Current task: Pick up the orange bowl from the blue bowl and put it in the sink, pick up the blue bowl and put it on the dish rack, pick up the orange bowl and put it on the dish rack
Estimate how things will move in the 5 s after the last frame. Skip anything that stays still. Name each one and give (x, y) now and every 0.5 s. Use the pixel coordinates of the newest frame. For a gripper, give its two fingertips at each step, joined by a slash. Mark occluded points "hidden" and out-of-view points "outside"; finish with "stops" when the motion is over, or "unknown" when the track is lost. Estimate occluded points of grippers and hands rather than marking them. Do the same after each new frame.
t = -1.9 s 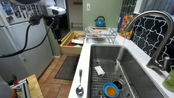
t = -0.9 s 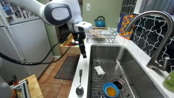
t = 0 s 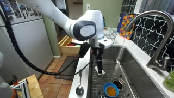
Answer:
gripper: (101, 73)/(99, 64) (111, 87)/(109, 77) (110, 87)/(108, 77) (109, 92)/(107, 81) (109, 95)/(109, 84) (111, 94)/(110, 84) (112, 92)/(110, 82) (112, 88)/(111, 78) (111, 84)/(110, 75) (113, 88)/(113, 79) (113, 90)/(114, 82)

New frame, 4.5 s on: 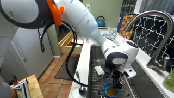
orange bowl: (111, 92) (111, 92) (111, 92) (112, 92) (112, 92) (113, 91) (116, 89) (120, 90) (121, 92) (123, 94) (125, 97)
gripper: (113, 88)/(112, 79) (113, 90)/(114, 82) (112, 91)/(114, 84) (112, 92)/(113, 86) (112, 90)/(112, 89) (113, 88)/(113, 88) (115, 85)/(115, 84) (121, 88)/(121, 87) (121, 87)/(121, 87) (125, 90)/(125, 90) (126, 94)/(126, 93)

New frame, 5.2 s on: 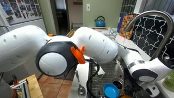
blue bowl: (111, 91) (111, 91) (111, 91) (111, 91) (112, 91) (114, 91) (114, 88) (114, 84) (114, 78) (106, 69) (101, 63)
gripper: (125, 95)/(125, 92) (123, 96)/(123, 89) (117, 94)/(121, 88) (114, 93)/(117, 89) (115, 91)/(116, 90) (116, 88)/(116, 87) (114, 82)/(113, 82) (113, 81)/(113, 80) (114, 74)/(113, 73) (104, 62)/(104, 62) (100, 59)/(100, 59)

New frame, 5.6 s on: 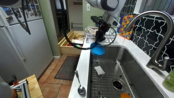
blue bowl: (97, 49) (93, 35) (95, 33) (97, 32) (99, 30) (99, 31) (99, 32) (100, 34) (104, 35) stops
gripper: (96, 45)/(96, 45) (90, 32)/(90, 31) (91, 31)/(91, 31) (94, 30)/(93, 30) (96, 30)/(95, 30) (94, 30)/(94, 30) (95, 31)/(95, 31) (98, 32)/(94, 32) (100, 27)/(92, 26) (100, 23)/(92, 21) (106, 22)/(98, 20)

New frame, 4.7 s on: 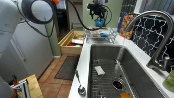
gripper: (101, 21)/(93, 19) (108, 25)/(100, 23) (107, 37)/(100, 34) (107, 37)/(100, 34) (113, 54)/(105, 49) (110, 79)/(102, 69) (109, 79)/(102, 70) outside/(109, 89) outside/(115, 96) outside/(115, 92) outside/(118, 90)

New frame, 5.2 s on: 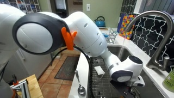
orange bowl: hidden hidden hidden hidden (117, 78) (113, 72) (109, 65) (102, 44) (99, 34) (100, 32) (101, 30)
gripper: outside/(118, 89) (124, 97)/(118, 92) (122, 97)/(122, 96) (122, 95)/(122, 94) (114, 79)/(113, 78) (106, 66)/(105, 66) (105, 65)/(105, 65) (98, 43)/(98, 43) (96, 35)/(96, 35) (97, 33)/(96, 33) (99, 31)/(99, 31)

